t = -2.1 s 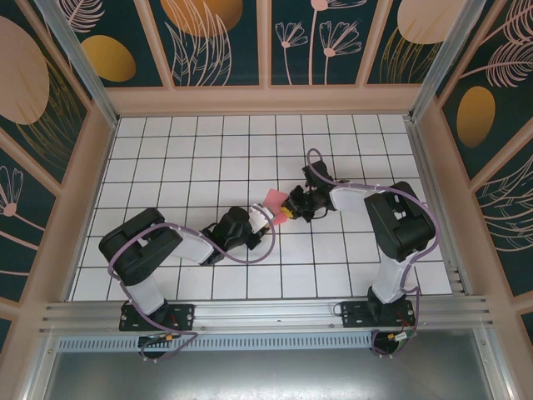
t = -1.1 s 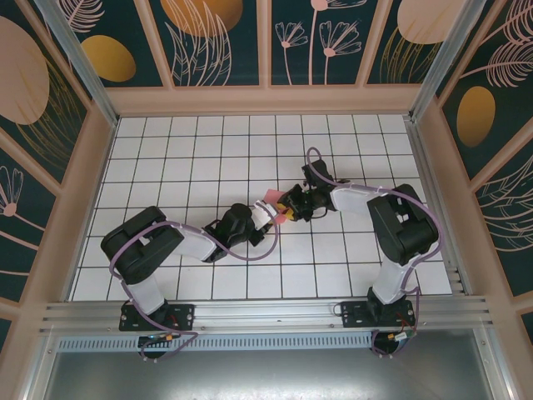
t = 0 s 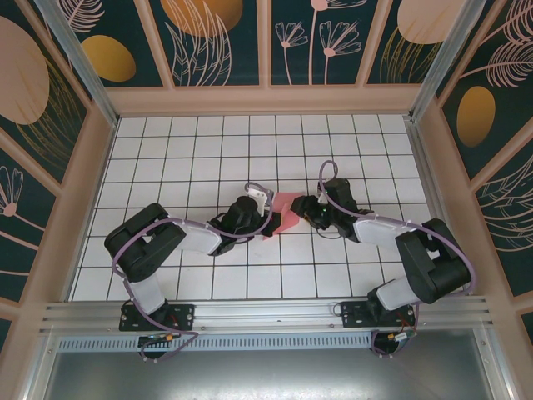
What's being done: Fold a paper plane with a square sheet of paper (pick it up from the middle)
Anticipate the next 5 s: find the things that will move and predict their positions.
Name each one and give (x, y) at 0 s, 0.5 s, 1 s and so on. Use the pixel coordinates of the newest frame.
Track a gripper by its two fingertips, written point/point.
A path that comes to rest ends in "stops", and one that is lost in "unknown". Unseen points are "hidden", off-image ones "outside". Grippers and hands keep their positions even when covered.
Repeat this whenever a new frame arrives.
pink folded paper: (284, 212) (284, 213) (284, 214) (284, 215) (283, 215) (283, 214) (285, 213) (291, 214) (296, 215) (301, 216) (301, 217)
robot's left gripper: (281, 216)/(281, 216) (280, 216)/(280, 216) (278, 219)/(281, 218) (274, 220)/(282, 221) (273, 218)/(281, 221) (273, 217)/(276, 218) (275, 213)/(276, 214) (286, 216)/(286, 216) (291, 218)/(291, 219) (296, 221)/(296, 221) (299, 222)/(300, 222)
robot's right gripper: (291, 207)/(300, 213) (289, 210)/(295, 215) (285, 210)/(292, 215) (285, 210)/(292, 215) (282, 208)/(288, 213) (282, 206)/(288, 211) (291, 201)/(297, 206) (293, 211)/(300, 216) (301, 215)/(308, 222) stops

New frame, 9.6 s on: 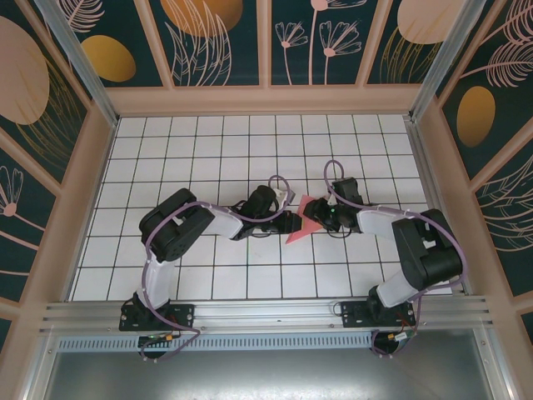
robot's left gripper: (300, 224)/(303, 224) (287, 214)/(293, 214) (297, 221)/(300, 221) (296, 223)/(298, 223) (296, 222)/(298, 222) (294, 222)/(296, 222) (293, 221)/(294, 221) (294, 217)/(297, 217) (294, 222)/(296, 221) stops

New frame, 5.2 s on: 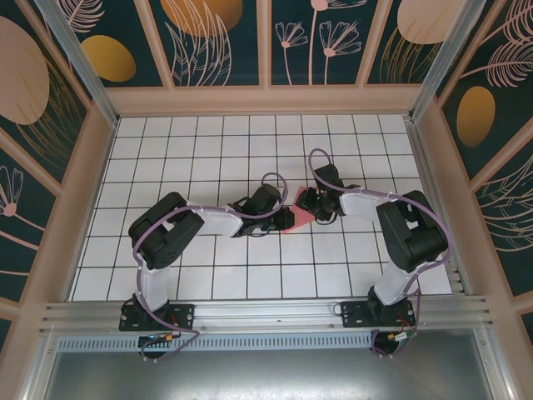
robot's right gripper: (301, 207)/(312, 213) (302, 208)/(312, 213) (303, 208)/(312, 213) (303, 208)/(312, 213) (302, 205)/(311, 210) (304, 201)/(310, 204) (297, 209)/(298, 209) (302, 210)/(303, 211) (307, 203)/(313, 206) stops

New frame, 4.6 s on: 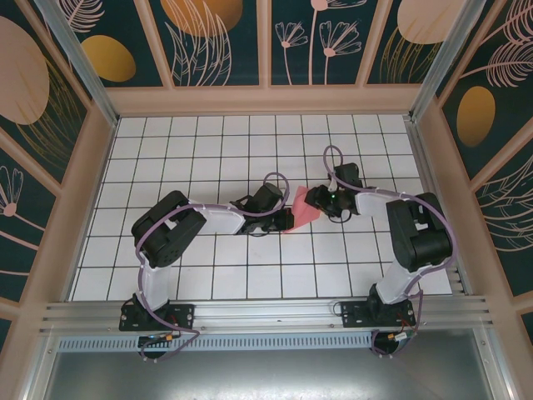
pink folded paper: (303, 209) (302, 207) (300, 205) (300, 205) (299, 204) (299, 203) (298, 203) (295, 205) (292, 208) (290, 213) (291, 217)
robot's left gripper: (292, 223)/(292, 223) (294, 219)/(296, 218) (298, 208)/(301, 208) (294, 210)/(296, 210) (291, 211)/(293, 210) (290, 211)/(292, 211) (283, 212)/(287, 212) (277, 217)/(284, 216) (286, 211)/(291, 210) (285, 217)/(285, 217) (287, 219)/(288, 219)
robot's right gripper: (307, 201)/(316, 206) (305, 199)/(314, 204) (304, 198)/(315, 203) (304, 198)/(315, 204) (304, 199)/(315, 204) (304, 199)/(316, 204) (301, 199)/(313, 204) (297, 200)/(309, 204) (296, 202)/(307, 207) (296, 205)/(309, 211) (295, 212)/(305, 218)

